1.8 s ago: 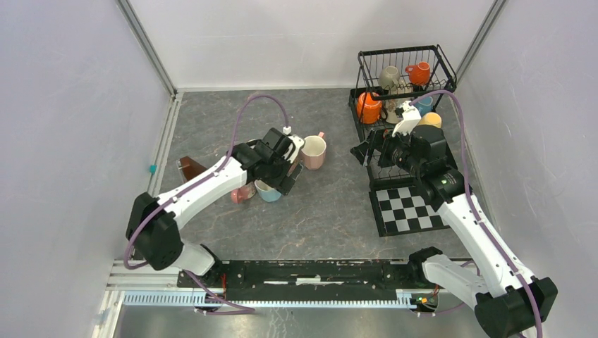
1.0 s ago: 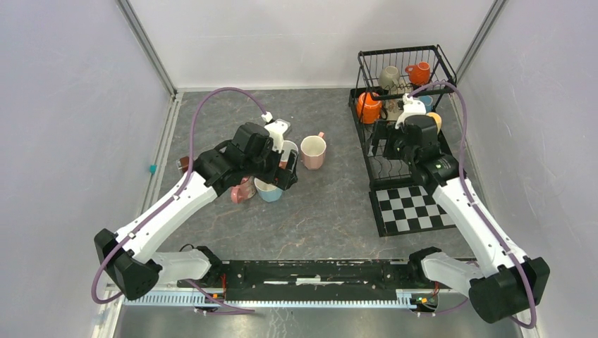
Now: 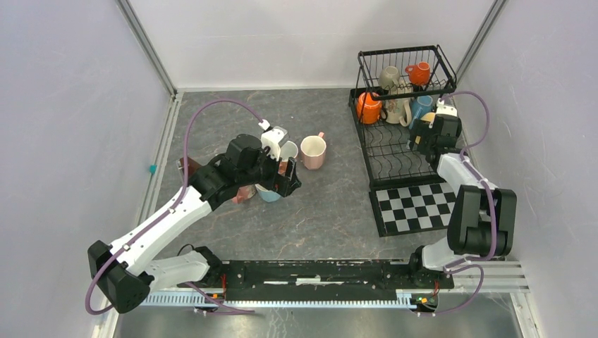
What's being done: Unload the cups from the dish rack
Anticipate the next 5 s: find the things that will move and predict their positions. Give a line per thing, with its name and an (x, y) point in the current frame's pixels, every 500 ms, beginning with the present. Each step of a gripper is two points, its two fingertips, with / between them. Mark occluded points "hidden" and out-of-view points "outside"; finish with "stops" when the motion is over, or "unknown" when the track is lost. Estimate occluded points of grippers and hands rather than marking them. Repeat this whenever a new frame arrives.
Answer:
yellow mug: (429, 125) (429, 125) (427, 126) (428, 130) (431, 134) (430, 136) (402, 139) (367, 144) (338, 149) (324, 148) (321, 144)
robot's left gripper: (279, 171)/(300, 183) (279, 171)/(300, 184) (279, 173)/(300, 185) (279, 173)/(300, 185) (280, 173)/(302, 184) (289, 175)/(310, 180) (304, 170)/(320, 164) (308, 155)/(320, 144) (305, 143)/(313, 130) (307, 145)/(309, 131) (309, 141)/(307, 129)
robot's right gripper: (414, 142)/(438, 147) (414, 141)/(434, 145) (421, 140)/(428, 141) (425, 144)/(429, 145) (432, 148)/(436, 149) (425, 151)/(429, 152) (394, 154)/(398, 155) (364, 162)/(366, 162) (328, 169)/(329, 169) (320, 164)/(321, 164) (315, 161)/(316, 160)

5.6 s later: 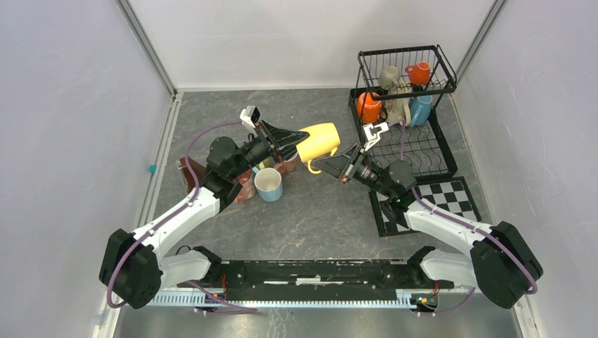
yellow mug: (319, 143) (318, 144) (315, 141) (311, 149) (307, 159) (306, 175) (302, 183) (299, 182) stops
robot's left gripper: (310, 136)/(309, 134) (310, 135)/(309, 135) (309, 133)/(309, 133) (307, 133)/(307, 132) (304, 149)/(305, 149) (317, 175)/(318, 176) (312, 183)/(313, 183) (314, 179)/(314, 179) (309, 178)/(309, 178) stops
robot's right gripper: (311, 162)/(311, 162) (311, 163)/(311, 163) (313, 166)/(320, 160) (321, 170)/(334, 162) (332, 165)/(351, 158) (347, 162)/(373, 159) (354, 163)/(380, 160) (354, 163)/(380, 161) (353, 165)/(379, 162) stops

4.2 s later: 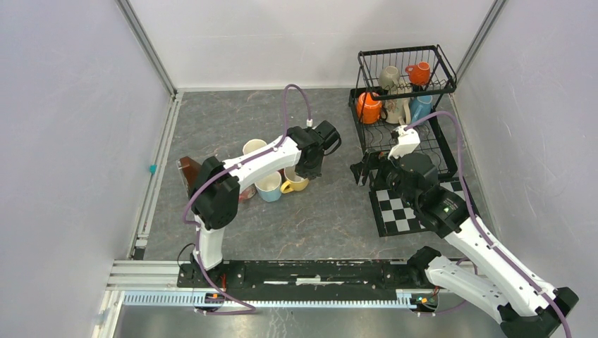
robot's left gripper: (308, 178)/(309, 178) (306, 179)/(309, 179) (303, 177)/(316, 179) (299, 158)/(326, 161) (292, 158)/(318, 162) (287, 165)/(312, 171) (288, 164)/(313, 170) stops
robot's right gripper: (352, 165)/(378, 162) (351, 166)/(377, 163) (348, 166)/(374, 162) (349, 158)/(377, 154) (377, 135)/(406, 138) (406, 129)/(431, 138) (412, 123)/(425, 132) (413, 116)/(422, 126) (415, 117)/(421, 127) (417, 116)/(422, 123) (419, 116)/(425, 122)

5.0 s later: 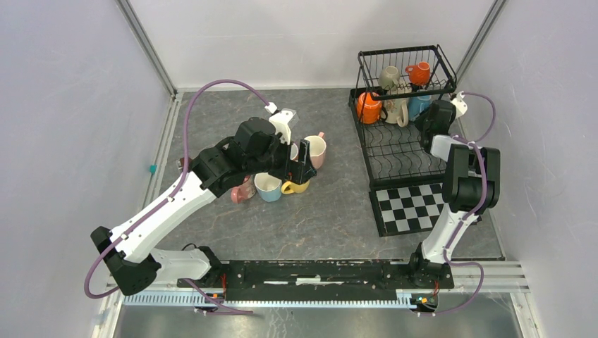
blue mug with yellow flower: (419, 108) (418, 110) (418, 111) (417, 116) (415, 127) (415, 131) (415, 132) (416, 134) (421, 134) (407, 134) (377, 134)
robot's left gripper: (292, 164)/(316, 172) (292, 164)/(316, 172) (292, 164)/(316, 173) (293, 167)/(316, 176) (291, 169)/(315, 178) (292, 169)/(316, 178) (292, 169)/(316, 178) (293, 169)/(316, 178) (295, 168)/(318, 174) (296, 165)/(317, 164) (303, 158)/(317, 149)
robot's right gripper: (419, 116)/(425, 122) (419, 120)/(424, 125) (421, 122)/(424, 124) (416, 138)/(420, 139) (411, 150)/(419, 153) (408, 142)/(422, 145) (412, 142)/(418, 143) (415, 144)/(419, 145) (421, 145)/(424, 146) (410, 150)/(414, 151) (369, 151)/(372, 151)

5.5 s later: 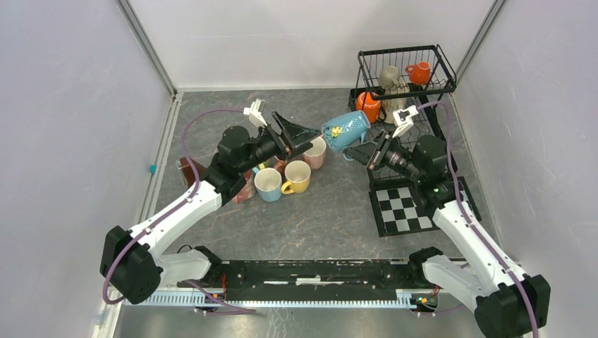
blue mug with yellow flower: (346, 132) (335, 136) (331, 136) (331, 135) (333, 141) (329, 139) (318, 149) (324, 166) (326, 175) stops
robot's left gripper: (312, 143)/(320, 132) (322, 134)/(322, 125) (324, 131)/(320, 124) (324, 128)/(323, 127) (327, 131)/(327, 131) (326, 129)/(326, 129) (320, 143)/(321, 143) (334, 162)/(335, 162) (343, 172)/(344, 172) (342, 177)/(342, 177) (337, 180)/(338, 181)
robot's right gripper: (344, 150)/(346, 150) (330, 156)/(331, 156) (328, 153)/(329, 152) (326, 153)/(327, 152) (328, 156)/(336, 151) (340, 158)/(358, 154) (357, 153)/(382, 152) (371, 145)/(399, 145) (377, 142)/(406, 143) (382, 142)/(411, 144) (382, 143)/(411, 144)

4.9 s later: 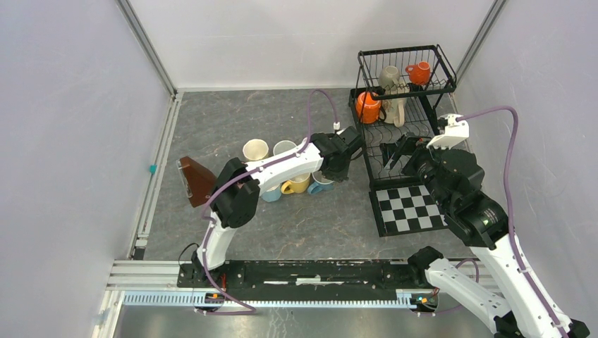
robot's left gripper: (338, 180)/(338, 180) (337, 180)/(338, 181) (335, 176)/(342, 178) (333, 169)/(353, 174) (323, 155)/(350, 160) (300, 155)/(327, 160) (293, 159)/(319, 165) (288, 158)/(314, 165) stops
robot's right gripper: (382, 143)/(411, 144) (382, 143)/(411, 144) (382, 143)/(412, 145) (381, 143)/(410, 145) (370, 147)/(398, 149) (375, 137)/(403, 140) (386, 127)/(412, 128) (396, 121)/(416, 122) (396, 115)/(412, 117) (397, 117)/(407, 118) (395, 118)/(403, 119)

